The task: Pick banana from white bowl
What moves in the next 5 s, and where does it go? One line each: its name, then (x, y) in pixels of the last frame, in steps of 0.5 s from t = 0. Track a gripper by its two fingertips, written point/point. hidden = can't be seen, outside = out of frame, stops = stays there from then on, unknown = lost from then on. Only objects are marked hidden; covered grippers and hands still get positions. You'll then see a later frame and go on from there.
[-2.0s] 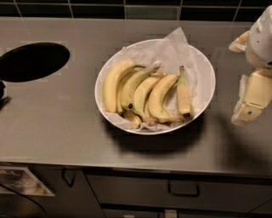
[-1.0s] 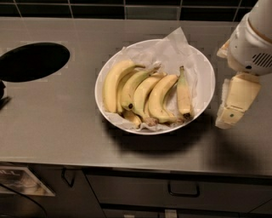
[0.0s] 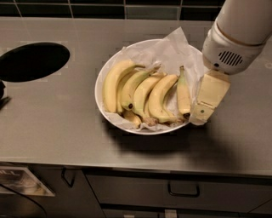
robot gripper: (196, 123)/(206, 57) (184, 118)/(200, 54) (172, 109)/(198, 51) (168, 107)/(201, 50) (163, 109)/(204, 54) (152, 113)/(192, 61) (156, 107)/(192, 62) (161, 105)/(194, 65) (166, 102)/(196, 69) (170, 100)/(198, 72) (173, 99)/(196, 77)

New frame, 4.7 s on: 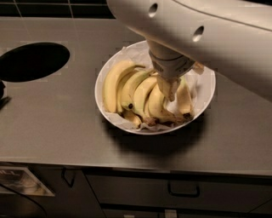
robot gripper: (171, 100)/(199, 73) (174, 98)/(195, 79) (174, 98)/(193, 82) (174, 98)/(192, 83) (174, 98)/(192, 84) (170, 96)/(188, 83) (169, 96)/(187, 83) (170, 98)/(189, 86) (172, 103)/(192, 92) (172, 106)/(193, 96) (173, 104)/(192, 95)

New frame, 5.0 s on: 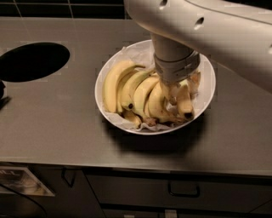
yellow banana with green stem: (184, 95) (184, 94) (187, 92) (191, 91) (193, 92) (192, 89) (190, 89) (193, 85) (195, 79) stops
robot gripper: (173, 104)/(192, 95) (173, 104)/(191, 95) (175, 100)/(191, 89) (177, 96)/(190, 84) (175, 97)/(187, 85) (171, 94)/(183, 82) (170, 94)/(181, 82) (174, 88)/(186, 77) (178, 80)/(191, 69) stops

